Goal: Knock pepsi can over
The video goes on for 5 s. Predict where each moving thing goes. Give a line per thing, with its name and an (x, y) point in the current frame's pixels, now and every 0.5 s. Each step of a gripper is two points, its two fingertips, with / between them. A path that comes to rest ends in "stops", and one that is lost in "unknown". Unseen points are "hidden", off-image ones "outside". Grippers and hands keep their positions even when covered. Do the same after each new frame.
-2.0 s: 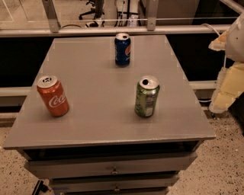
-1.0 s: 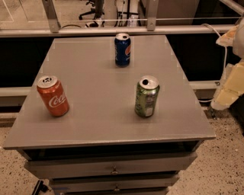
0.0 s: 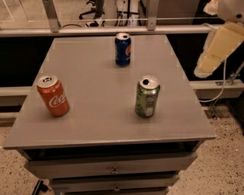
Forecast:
robot gripper with yellow fingers: (200, 75)/(205, 11) (180, 49)/(188, 0) (157, 38)/(168, 0) (135, 35)/(151, 1) (118, 37)/(139, 2) (105, 39)/(131, 6) (97, 39)/(128, 14) (96, 39)/(131, 20) (95, 40)/(135, 27) (96, 42)/(136, 31) (98, 44)/(137, 34)

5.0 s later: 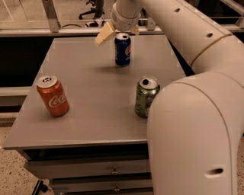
blue Pepsi can: (123, 50) (123, 50) (123, 50) (125, 48) (128, 46) (128, 44) (125, 42) (116, 41) (109, 43) (105, 48) (100, 50)
robot gripper with yellow fingers: (98, 44)/(137, 34) (102, 47)/(139, 39) (106, 50)/(140, 45) (114, 51)/(136, 48) (119, 50)/(137, 46) (118, 47)/(137, 42) (116, 46)/(135, 39) (106, 48)/(125, 38) (100, 52)/(117, 39) (98, 58)/(113, 42) (94, 61)/(108, 43)

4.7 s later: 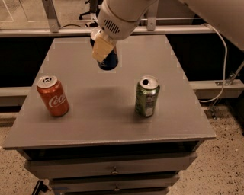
blue Pepsi can: (104, 49) (98, 50) (95, 53) (95, 56) (96, 62) (95, 69) (92, 75) (91, 79) (94, 78) (104, 74) (111, 70)
robot gripper with yellow fingers: (97, 59)/(112, 43) (93, 61)/(106, 44) (91, 63)/(103, 45) (91, 65)/(103, 49) (91, 70)/(104, 55) (91, 77)/(103, 61) (87, 84)/(100, 67) (86, 88)/(99, 72) (88, 88)/(102, 72) (98, 82)/(113, 67) (104, 78)/(119, 63)

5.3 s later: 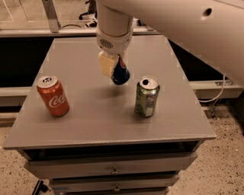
blue Pepsi can: (114, 68) (117, 65) (117, 63) (117, 64) (115, 65) (116, 67) (117, 69) (118, 69) (118, 68) (109, 74) (100, 80)
robot gripper with yellow fingers: (108, 75)/(123, 60) (110, 72)/(124, 57) (110, 71)/(124, 54) (111, 72)/(123, 56) (109, 73)/(122, 57) (110, 75)/(122, 59) (111, 76)/(123, 60) (111, 76)/(124, 60) (112, 75)/(124, 59) (111, 76)/(122, 56) (110, 77)/(120, 53)

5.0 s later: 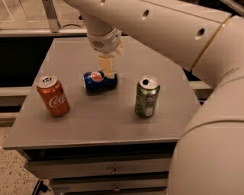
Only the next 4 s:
robot gripper with yellow fingers: (110, 77)/(120, 53) (110, 78)/(120, 54) (109, 79)/(120, 53) (109, 81)/(121, 51) (111, 81)/(123, 48) (115, 76)/(127, 42) (119, 70)/(133, 35) (117, 72)/(133, 34) (116, 73)/(133, 34)

